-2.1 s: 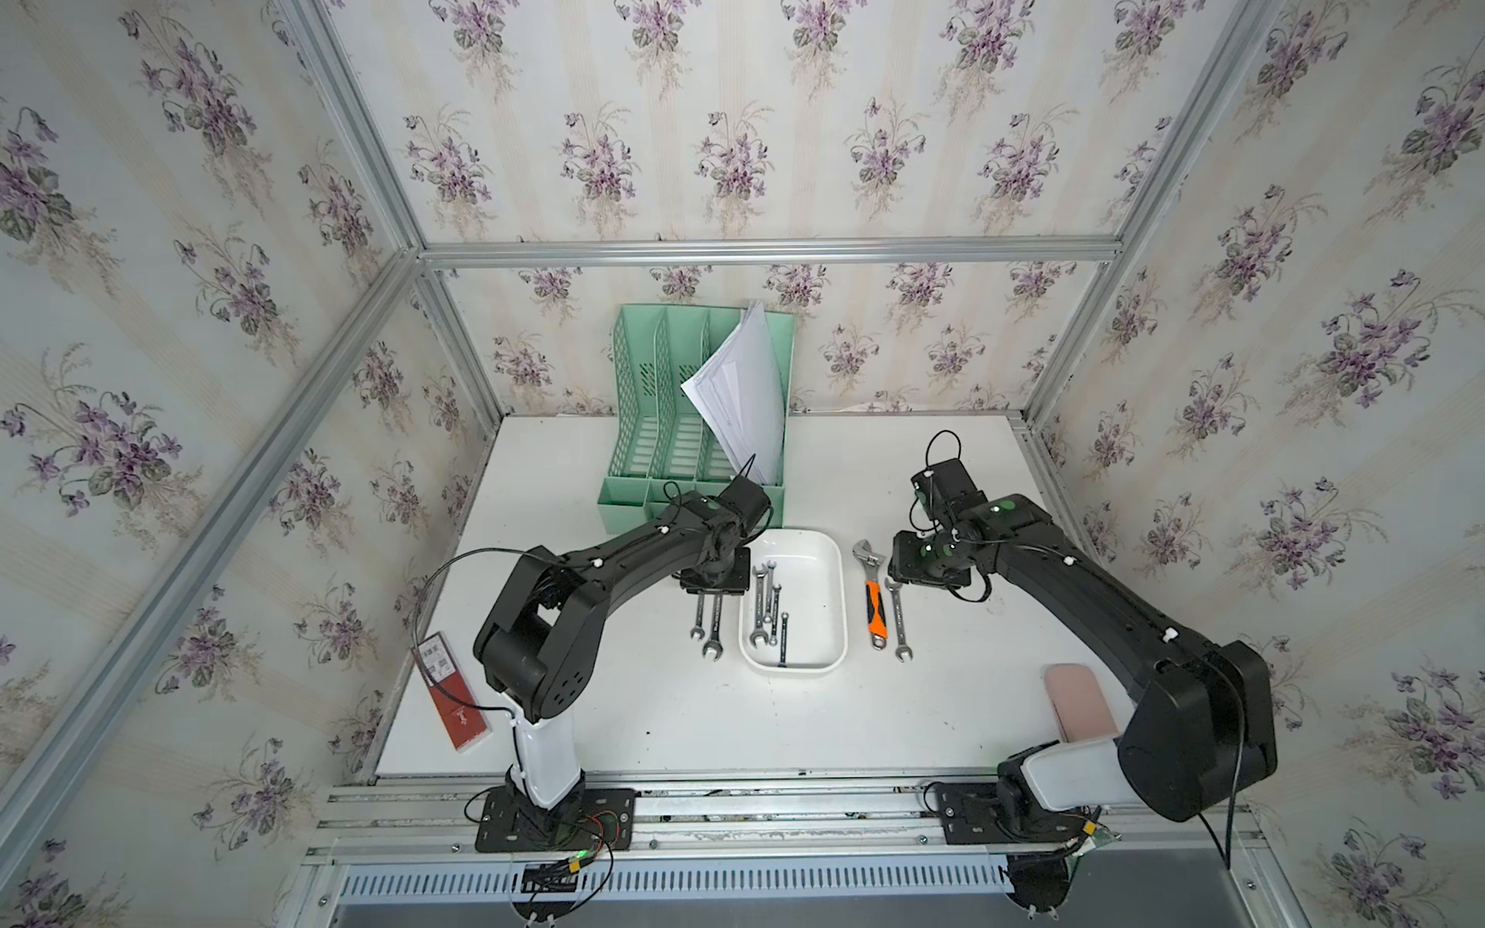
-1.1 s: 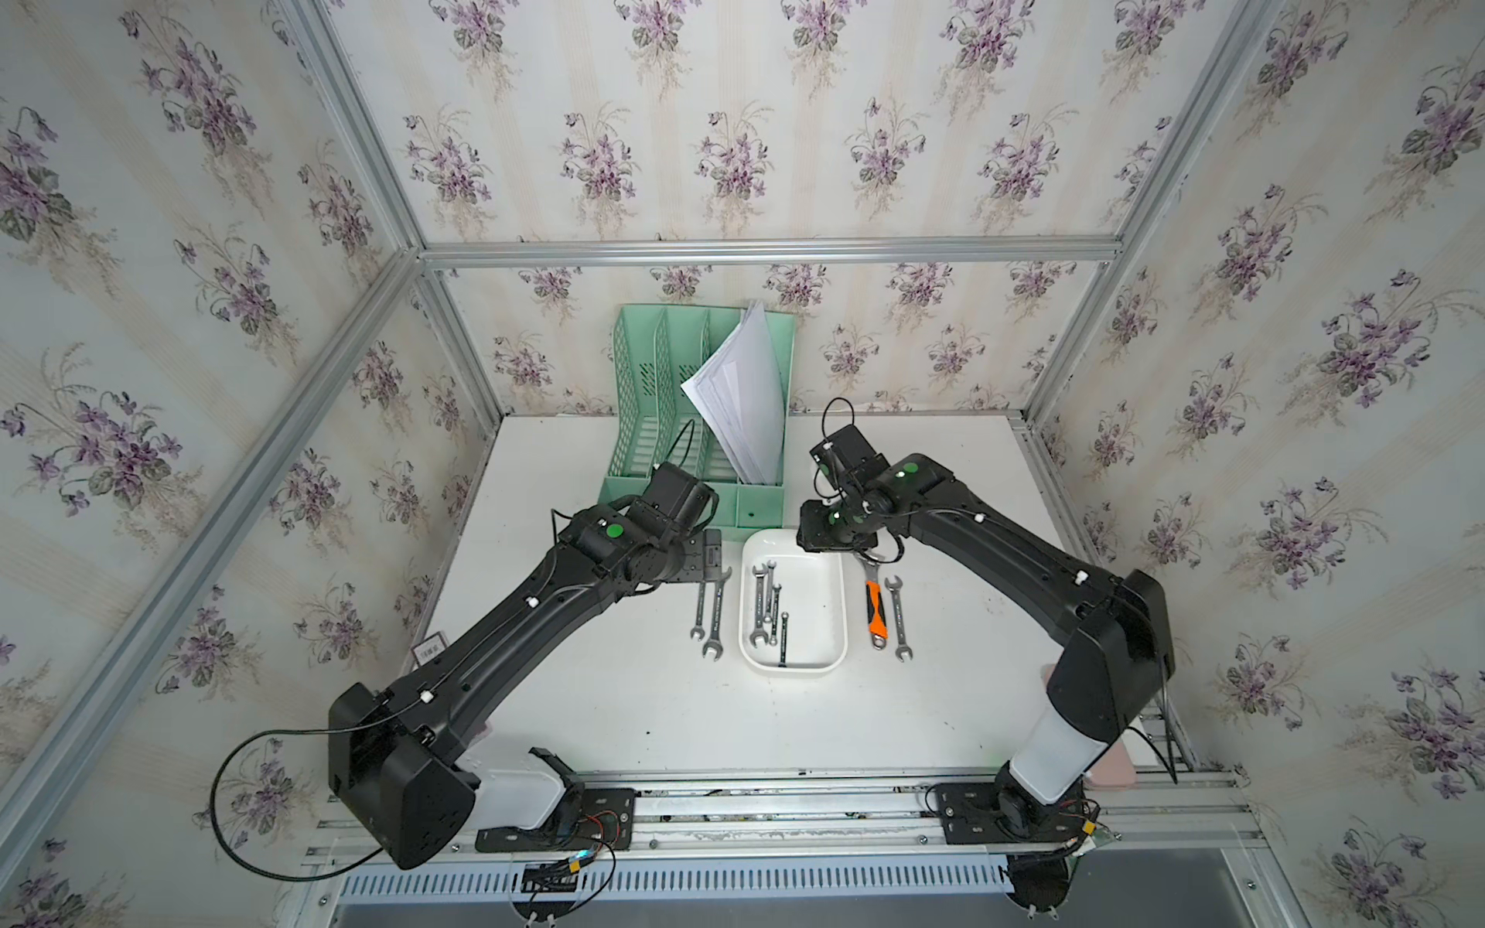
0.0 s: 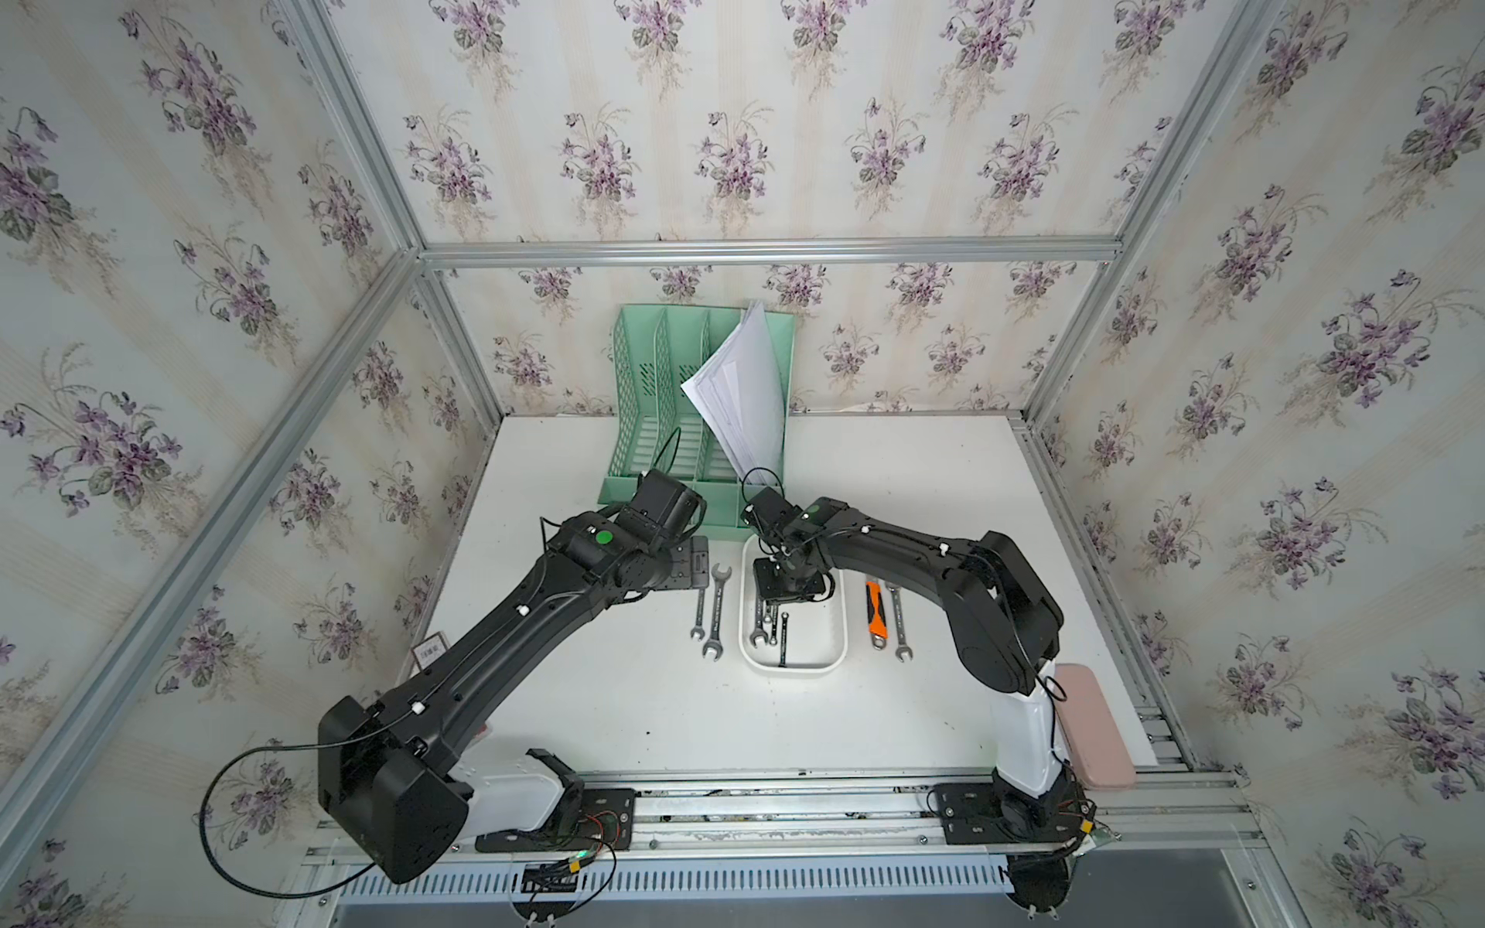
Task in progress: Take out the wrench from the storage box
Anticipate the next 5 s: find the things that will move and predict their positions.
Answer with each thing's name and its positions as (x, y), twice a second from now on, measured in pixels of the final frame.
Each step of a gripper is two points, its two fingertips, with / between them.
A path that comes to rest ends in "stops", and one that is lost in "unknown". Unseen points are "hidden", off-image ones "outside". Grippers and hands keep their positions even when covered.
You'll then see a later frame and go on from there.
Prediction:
small thin wrench: (782, 640) (782, 640) (783, 635) (787, 624) (798, 594) (803, 594) (798, 596) (798, 596) (810, 596) stops
robot's right gripper: (768, 599)/(784, 598) (781, 622)/(800, 620) (779, 625)/(787, 624) (782, 606)/(787, 606) (794, 577)/(800, 577) (802, 589)/(816, 589) stops

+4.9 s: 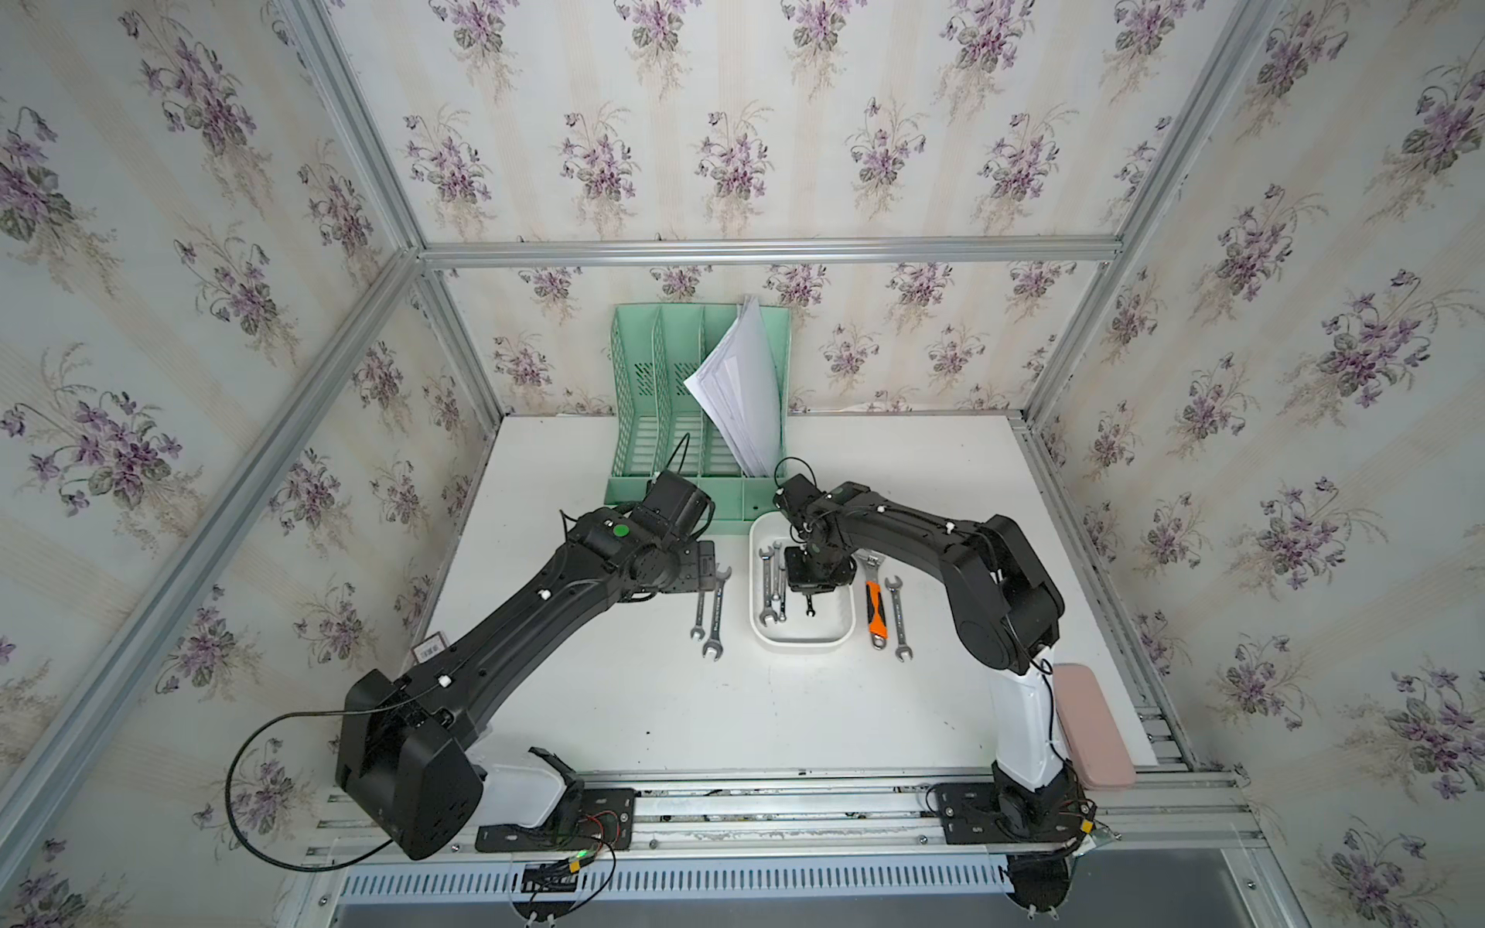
robot's right gripper: (805, 592)/(810, 591) (804, 569)/(808, 569) (867, 538)/(869, 538) (876, 553)/(879, 554) (802, 561)/(812, 561) (800, 568)/(812, 568) (804, 570)/(809, 570) (809, 560)/(812, 560) (808, 567)/(822, 567) stops

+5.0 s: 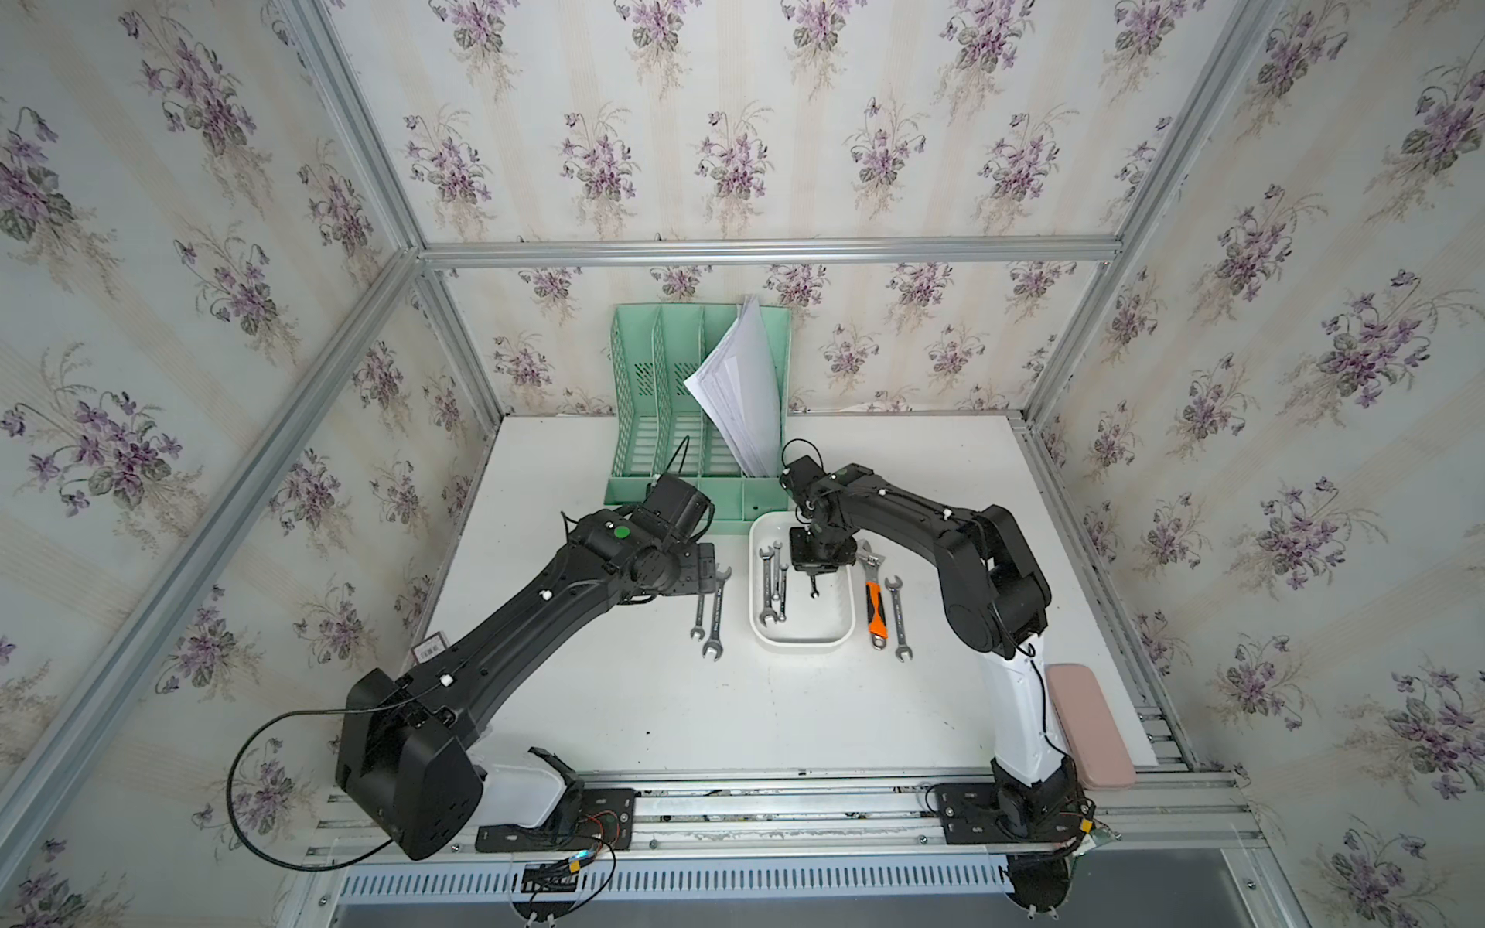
small thin wrench: (812, 573) (810, 573) (810, 573) (810, 573) (812, 575) (812, 571) (833, 550) (919, 589) (917, 614) stops
robot's left gripper: (642, 578)/(704, 574) (642, 578)/(704, 574) (642, 580)/(703, 575) (641, 581)/(703, 576) (641, 580)/(702, 575) (641, 579)/(703, 575) (641, 578)/(703, 573) (642, 575)/(704, 570) (697, 564)/(758, 566) (776, 574)/(801, 579) (778, 592)/(796, 597)
robot's right gripper: (809, 573)/(813, 573) (809, 556)/(814, 556) (802, 570)/(816, 569) (802, 571)/(816, 571) (807, 572)/(812, 572) (809, 564)/(814, 564) (832, 540)/(837, 540) (915, 581)/(919, 581) (915, 613)/(920, 613) (906, 604)/(928, 607) (911, 579)/(934, 583)

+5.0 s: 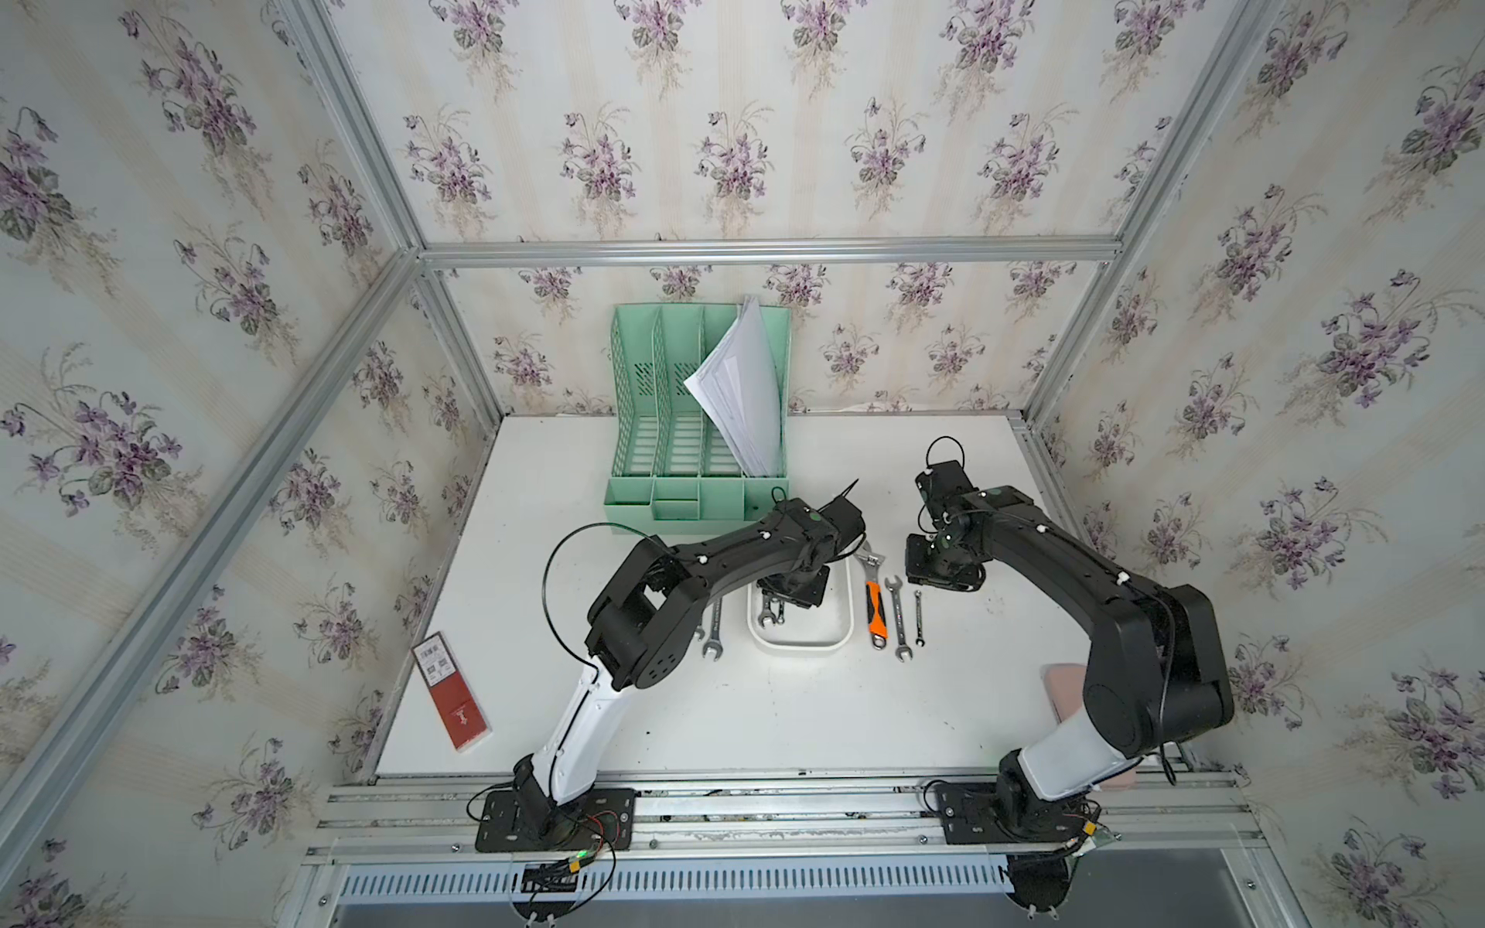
medium silver wrench: (775, 575) (776, 575) (786, 575) (796, 574) (798, 571) (797, 568) (796, 565) (794, 561) (772, 547) (701, 562) (682, 602)
small silver wrench: (782, 596) (784, 596) (794, 598) (803, 601) stops
robot's left gripper: (778, 592)/(796, 597) (779, 588)/(793, 593) (793, 591)/(807, 595) (788, 579)/(802, 583) (785, 578)/(798, 582) (792, 578)/(805, 582) (794, 581)/(800, 584) (789, 576)/(795, 578) (775, 541)/(781, 542) (691, 568)/(697, 569) (681, 610)/(687, 610)

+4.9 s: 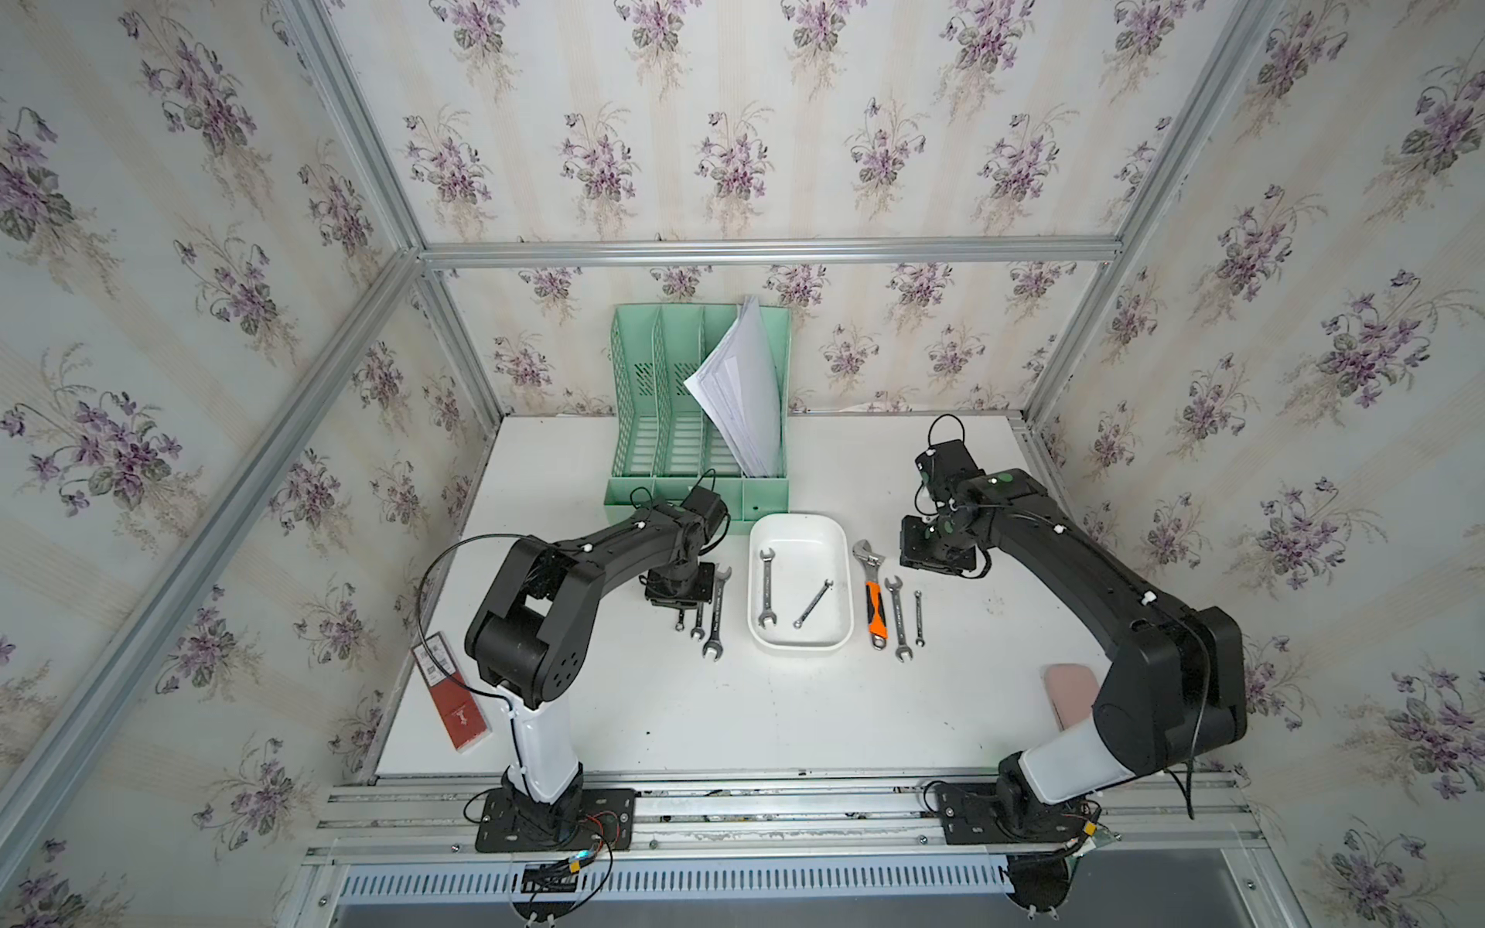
robot's left gripper: (682, 606)/(687, 606) (674, 614)/(689, 615) (659, 595)/(688, 594) (634, 578)/(676, 575) (626, 578)/(669, 574) stops
robot's right gripper: (902, 561)/(923, 565) (871, 549)/(891, 552) (799, 567)/(819, 567) (774, 578)/(798, 578) (766, 582)/(791, 581) (762, 581)/(788, 581) (780, 585)/(791, 585) (781, 586)/(795, 585) (785, 594)/(798, 593) (787, 595)/(795, 594) (783, 583)/(790, 582)

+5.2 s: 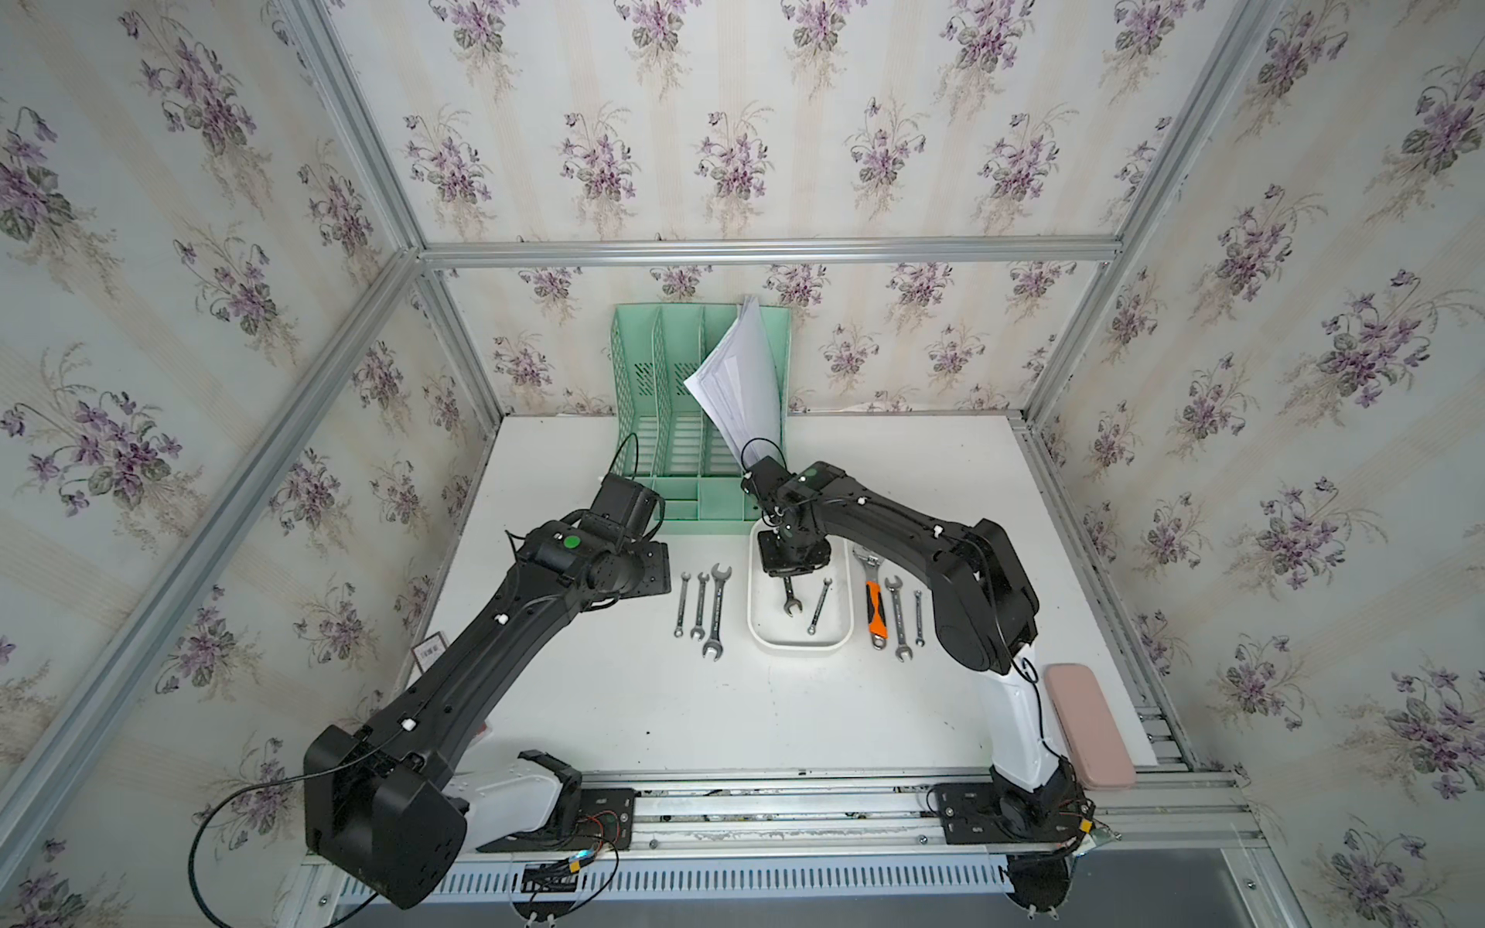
large silver wrench: (784, 575) (803, 552) (881, 568) (931, 607) (935, 620) stops
robot's left gripper: (620, 579)/(663, 573) (619, 579)/(661, 573) (618, 579)/(661, 573) (625, 574)/(667, 568) (633, 575)/(675, 570) (674, 570)/(716, 569) (753, 558)/(793, 567) (786, 576)/(821, 591) (803, 593)/(829, 606) (810, 594)/(831, 606) (793, 581)/(808, 588)
robot's right gripper: (782, 574)/(789, 573) (800, 547)/(808, 546) (890, 558)/(898, 558) (932, 609)/(940, 610) (931, 617)/(939, 618) (930, 619)/(941, 621) (926, 592)/(947, 596) stops

